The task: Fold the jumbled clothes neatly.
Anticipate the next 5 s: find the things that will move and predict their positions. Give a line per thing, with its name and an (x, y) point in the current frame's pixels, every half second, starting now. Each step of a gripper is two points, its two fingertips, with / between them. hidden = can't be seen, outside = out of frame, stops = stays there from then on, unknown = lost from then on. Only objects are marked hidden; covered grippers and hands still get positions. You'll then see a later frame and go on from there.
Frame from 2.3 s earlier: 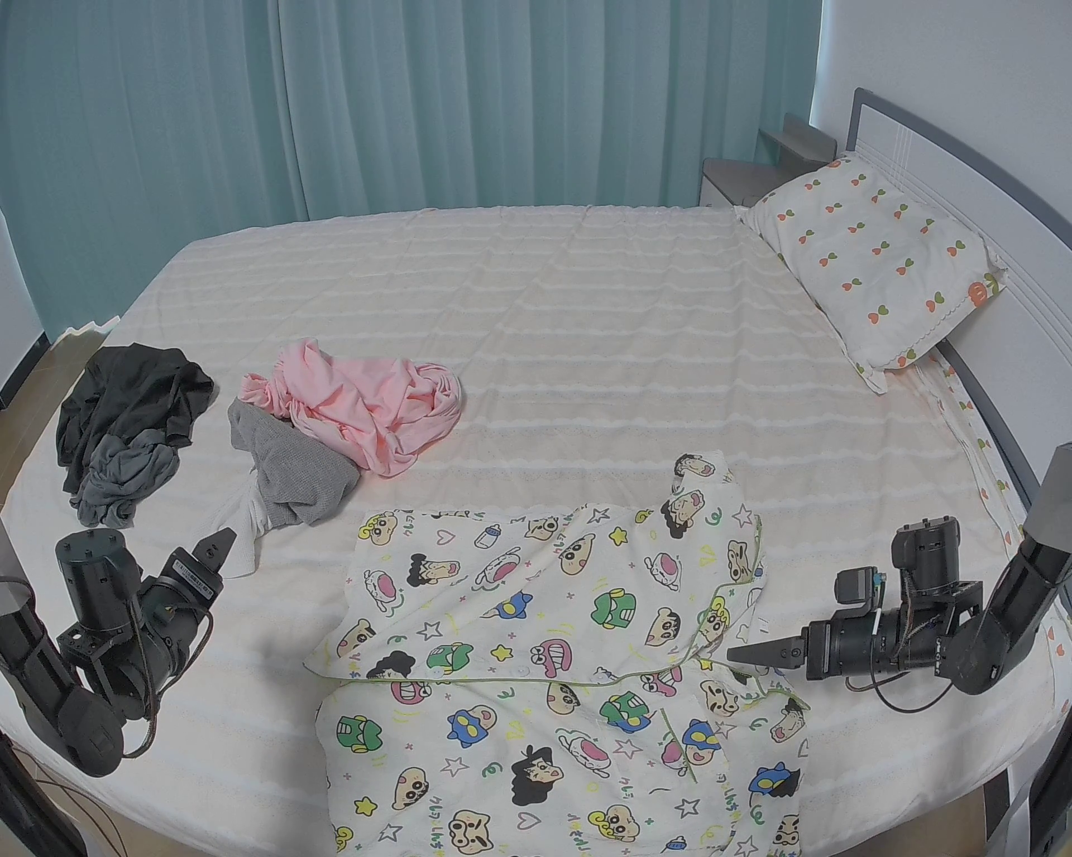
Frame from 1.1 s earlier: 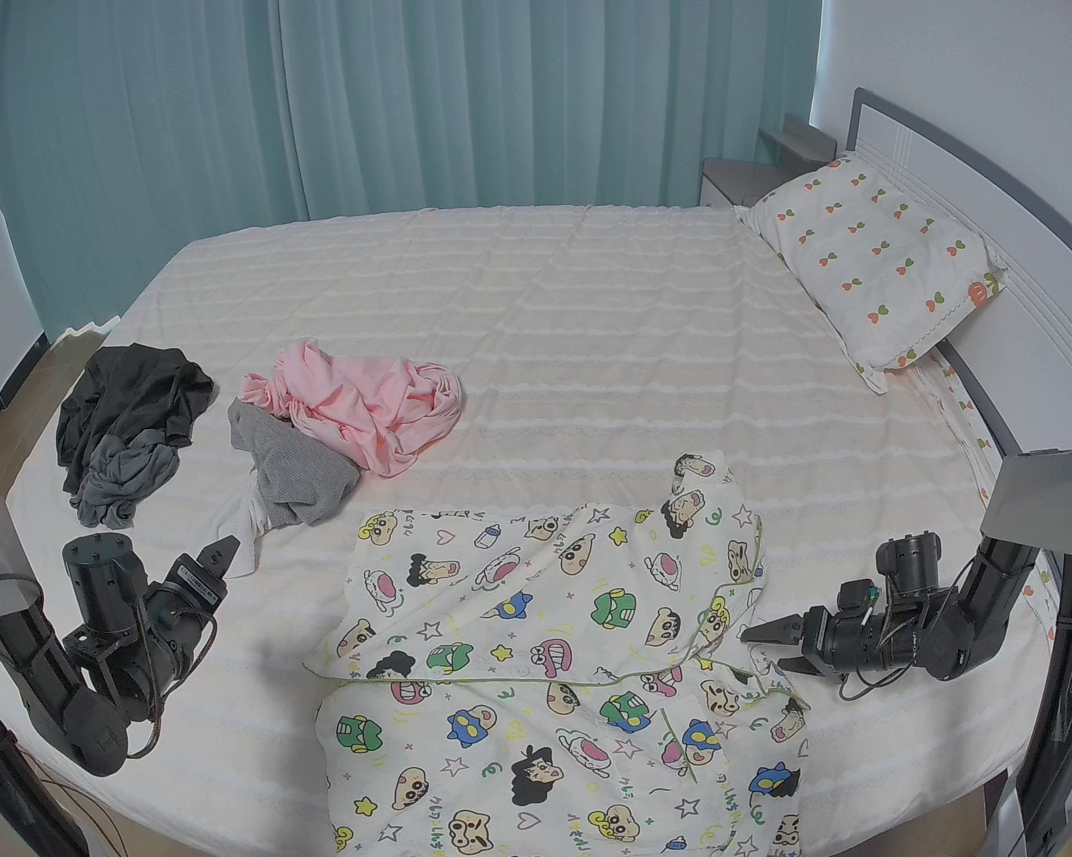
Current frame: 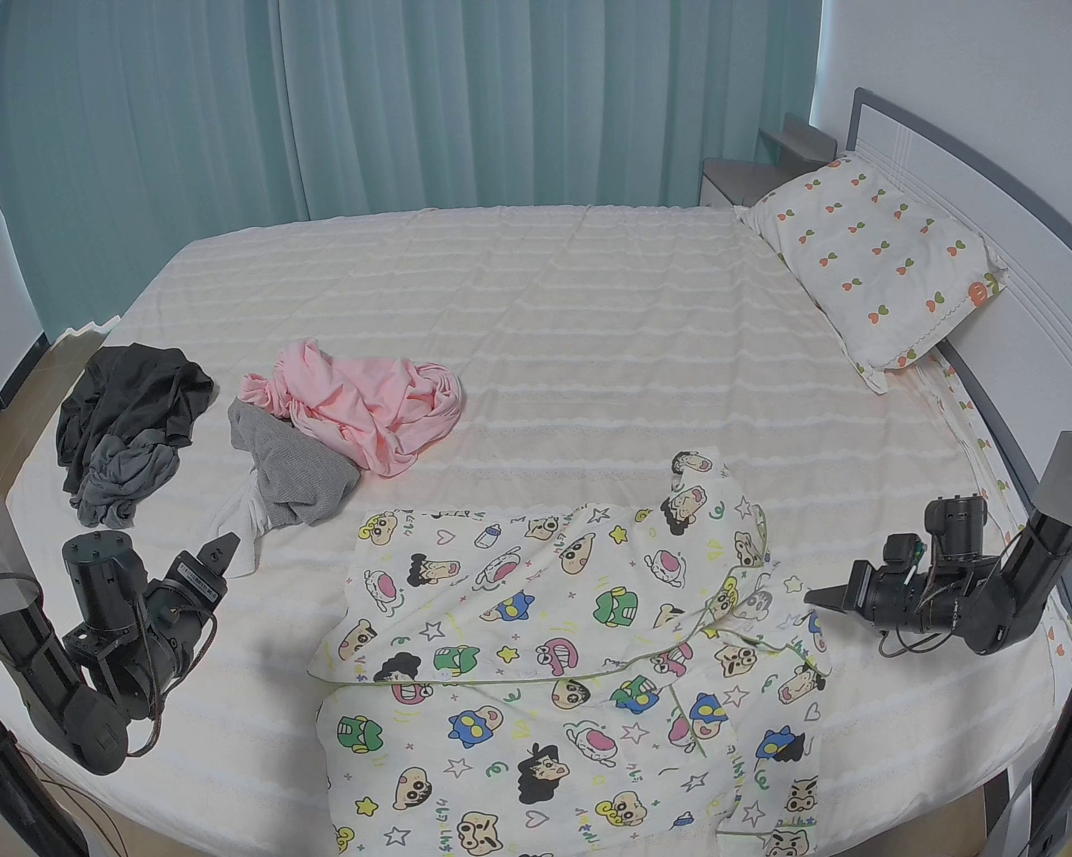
robot's left gripper: (193, 601)/(232, 541) (193, 602)/(233, 542) (195, 605)/(234, 545) (196, 607)/(235, 547) (230, 611)/(269, 550) (247, 619)/(285, 561) (250, 621)/(287, 562) (250, 622)/(286, 563) (248, 621)/(285, 562) (248, 622)/(284, 562) (259, 608)/(303, 557)
robot's right gripper: (814, 592)/(815, 593) (835, 606)/(837, 606) (799, 592)/(832, 627) (785, 542)/(815, 581) (800, 440)/(825, 487) (740, 388)/(781, 431) (679, 447)/(731, 464) (705, 421)/(707, 422) (715, 375)/(717, 376) (683, 400)/(733, 420) (742, 443)/(790, 470)

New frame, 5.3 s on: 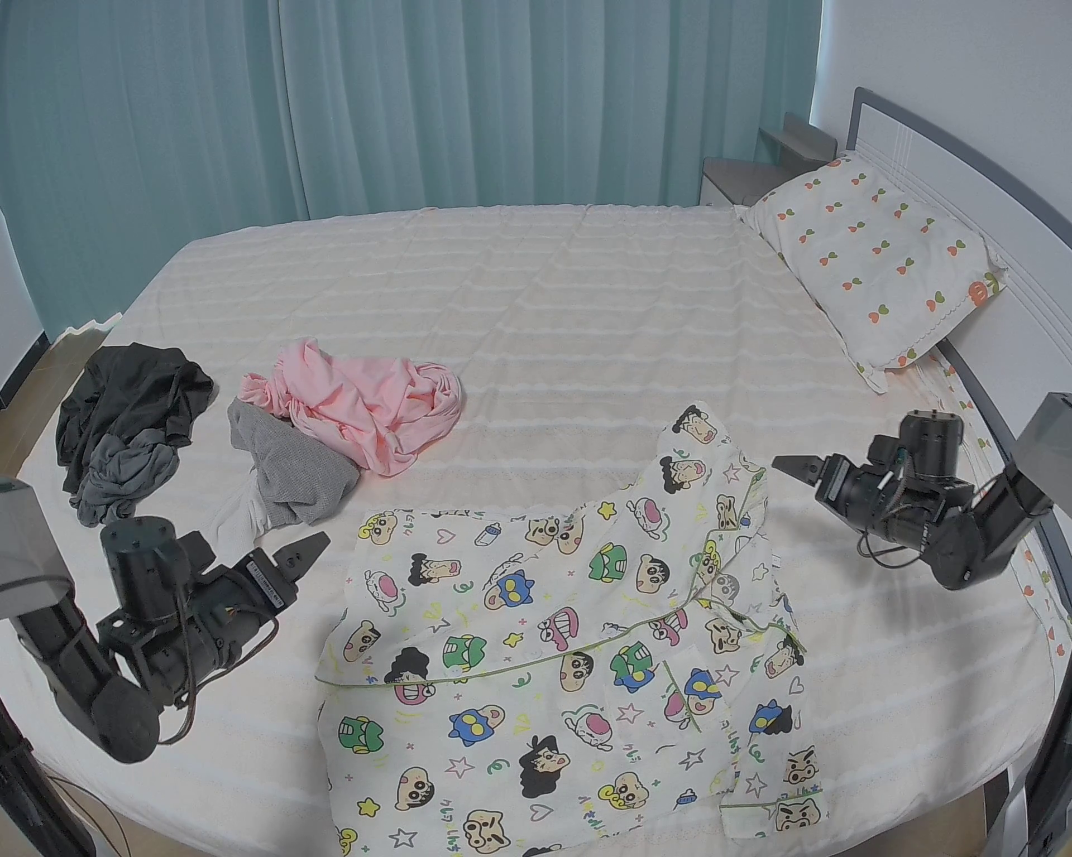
white cartoon-print pajama shirt: (573, 658) (573, 658) (573, 658) (573, 658) (573, 658) (569, 655) (561, 649) (551, 642) (538, 634) stops
gray and white garment: (286, 472) (286, 472) (286, 472) (286, 472) (286, 472) (286, 471) (282, 469) (275, 467) (266, 465) stops
robot's left gripper: (275, 580)/(330, 540) (301, 545)/(363, 535) (330, 528)/(390, 521) (356, 532)/(415, 523) (381, 533)/(426, 524) (368, 509)/(371, 509) (337, 480)/(340, 479) (315, 467)/(318, 466) (294, 471)/(298, 470) (270, 469)/(326, 446) (252, 475)/(311, 448)
robot's right gripper: (784, 465)/(824, 500) (872, 471)/(887, 509) (899, 471)/(911, 505) (902, 470)/(912, 503) (903, 469)/(913, 502) (900, 471)/(911, 503) (898, 475)/(909, 507) (894, 479)/(905, 512) (874, 502)/(889, 533) (871, 507)/(886, 536) (857, 527)/(875, 550)

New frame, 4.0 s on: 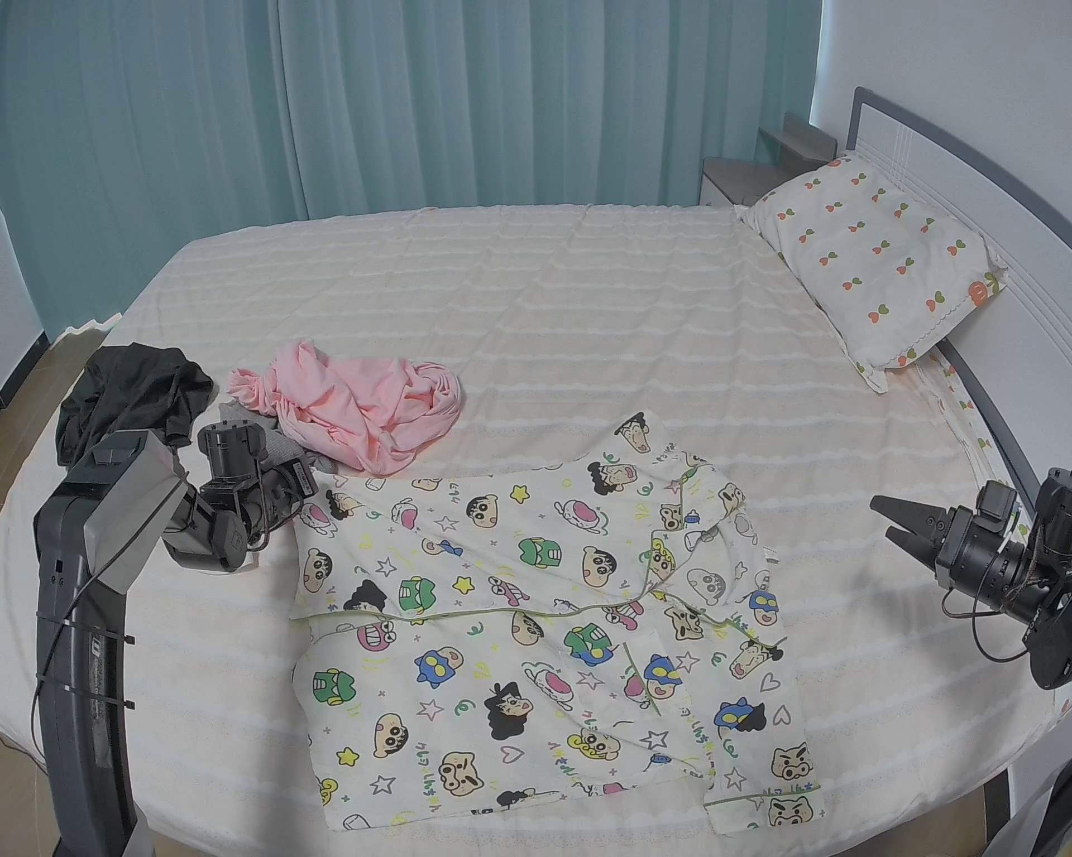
white cartoon-print pajama shirt: (538, 634) (538, 630) (538, 626) (538, 613) (539, 608) (539, 608) (539, 608) (538, 609) (531, 613) (524, 617) (517, 618)
robot's left gripper: (294, 471)/(298, 470) (270, 469)/(326, 446) (252, 475)/(311, 448) (262, 551)/(326, 530) (296, 732)/(369, 728) (314, 774)/(386, 769) (326, 756)/(397, 748) (349, 760)/(352, 759) (322, 774)/(325, 774) (280, 790)/(284, 790) (257, 789)/(260, 789)
robot's right gripper: (874, 502)/(889, 533) (871, 507)/(886, 536) (857, 527)/(875, 550) (859, 524)/(877, 547) (863, 522)/(879, 545) (865, 519)/(882, 541) (868, 516)/(884, 538) (869, 515)/(885, 537) (867, 518)/(883, 540) (866, 521)/(882, 542) (859, 529)/(876, 551)

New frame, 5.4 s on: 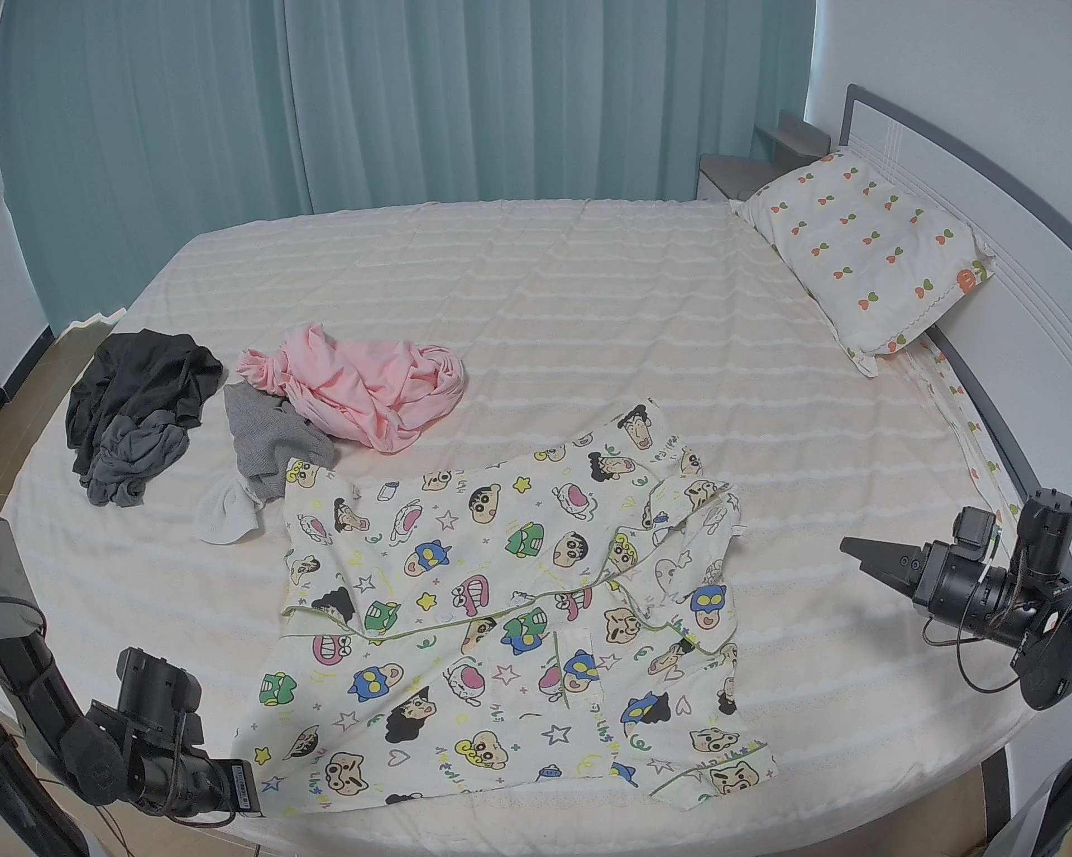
robot's left gripper: (240, 792)/(244, 792) (205, 786)/(275, 783) (222, 722)/(262, 678) (214, 682)/(235, 627) (217, 687)/(238, 631) (219, 690)/(241, 634) (220, 695)/(243, 639) stops
robot's right gripper: (842, 546)/(861, 567) (805, 551)/(828, 572) (716, 515)/(760, 543) (659, 528)/(714, 547) (614, 533)/(672, 547) (614, 545)/(676, 557) (678, 540)/(733, 558) (675, 533)/(723, 554) (684, 505)/(707, 532) (709, 518)/(711, 519) (747, 498)/(749, 500)

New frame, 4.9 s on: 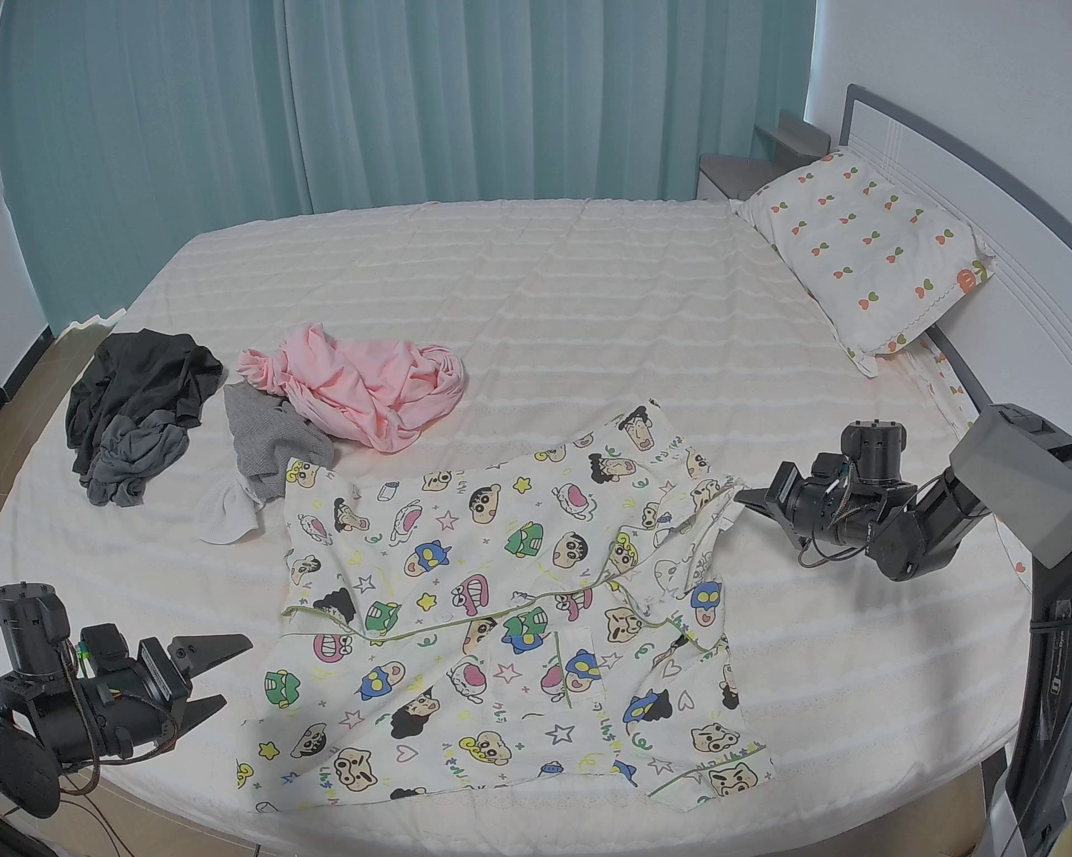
white cartoon-print pajama shirt: (509, 621) (517, 618) (524, 616) (524, 616) (524, 616) (524, 616) (524, 616) (524, 616) (524, 616) (524, 616) (536, 614)
robot's right gripper: (742, 498)/(744, 500) (774, 470)/(776, 471) (778, 475)/(785, 478) (761, 512)/(804, 531) (731, 535)/(774, 548) (715, 531)/(764, 541) (730, 536)/(782, 543) (709, 538)/(763, 543) (704, 548)/(761, 549) (726, 555)/(729, 554) (755, 540)/(757, 541)

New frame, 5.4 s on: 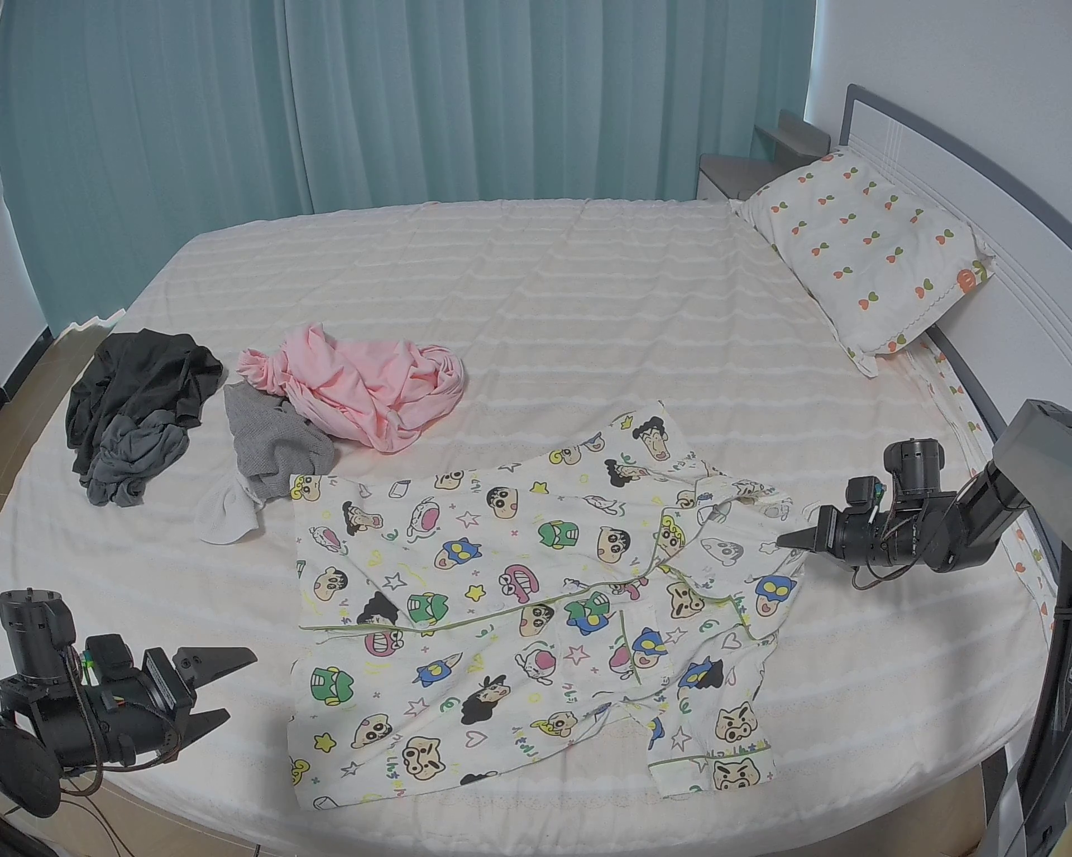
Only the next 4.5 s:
white cartoon-print pajama shirt: (546, 613) (546, 613) (543, 587) stops
gray and white garment: (268, 450) (268, 450) (276, 433) stops
pink garment: (362, 387) (362, 387) (367, 371) stops
robot's left gripper: (226, 713)/(251, 657) (249, 733)/(277, 679) (264, 757)/(296, 708) (260, 758)/(295, 711) (254, 755)/(292, 709) (266, 776)/(321, 740) (287, 788)/(346, 748) (303, 780)/(360, 732) (310, 764)/(364, 713) (322, 744)/(340, 728)
robot's right gripper: (780, 541)/(784, 543) (781, 567)/(818, 587) (762, 658)/(806, 658) (698, 688)/(753, 675) (740, 706)/(742, 706) (766, 736)/(769, 735) (786, 756)/(788, 755) (788, 755)/(789, 755) (788, 764)/(790, 763) (788, 770)/(790, 769)

